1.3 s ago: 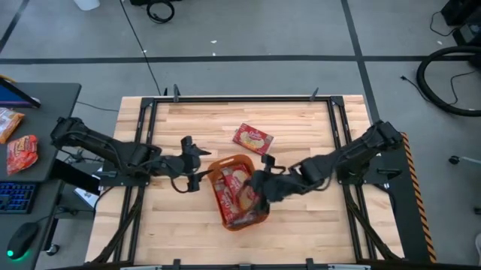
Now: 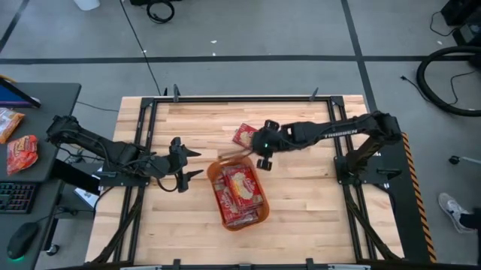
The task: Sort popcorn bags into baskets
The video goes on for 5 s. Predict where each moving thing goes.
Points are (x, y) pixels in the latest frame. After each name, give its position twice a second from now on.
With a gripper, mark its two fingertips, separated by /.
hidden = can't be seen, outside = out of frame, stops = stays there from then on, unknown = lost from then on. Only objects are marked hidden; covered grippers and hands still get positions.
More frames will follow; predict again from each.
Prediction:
red popcorn bag: (253, 139) (253, 139) (253, 139) (253, 139) (253, 139) (253, 139) (253, 140) (257, 142) (261, 144) (264, 147) (265, 150)
robot's left gripper: (202, 155)/(205, 170) (202, 155)/(205, 170) (202, 155)/(205, 170) (202, 155)/(205, 170) (202, 155)/(205, 170) (202, 154)/(205, 170) (210, 152)/(212, 168) (216, 150)/(219, 166) (215, 163)/(216, 177) stops
robot's right gripper: (255, 149)/(256, 145) (264, 132)/(266, 127) (271, 139)/(275, 132) (272, 142)/(274, 135) (272, 142)/(274, 135) (271, 144)/(274, 138) (272, 146)/(275, 140) (273, 147)/(273, 146) (278, 154)/(278, 153) (276, 152)/(276, 152) (271, 143)/(271, 142)

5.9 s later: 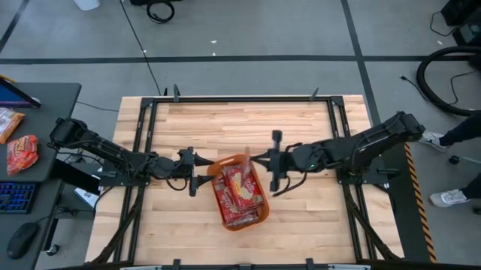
red popcorn bag: (246, 166) (239, 180) (239, 180) (241, 183) stops
robot's left gripper: (215, 163)/(216, 176) (215, 163)/(216, 176) (214, 164)/(215, 178) (213, 164)/(213, 179) (203, 157)/(205, 172) (199, 148)/(203, 161) (195, 135)/(202, 145) (191, 125)/(199, 133) (192, 128)/(200, 138) (189, 134)/(195, 147) (182, 135)/(187, 149)
robot's right gripper: (250, 158)/(250, 158) (234, 160)/(234, 160) (256, 188)/(256, 188) (262, 195)/(262, 190) (270, 184)/(270, 179) (273, 163)/(274, 160) (276, 157)/(276, 155) (276, 153)/(277, 151) (282, 148)/(282, 147) (289, 144)/(289, 144) (294, 137)/(294, 136)

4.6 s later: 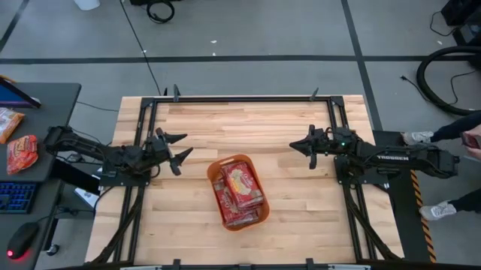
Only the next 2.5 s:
robot's left gripper: (188, 135)/(194, 147) (180, 136)/(185, 150) (179, 144)/(180, 158) (184, 151)/(185, 164) stops

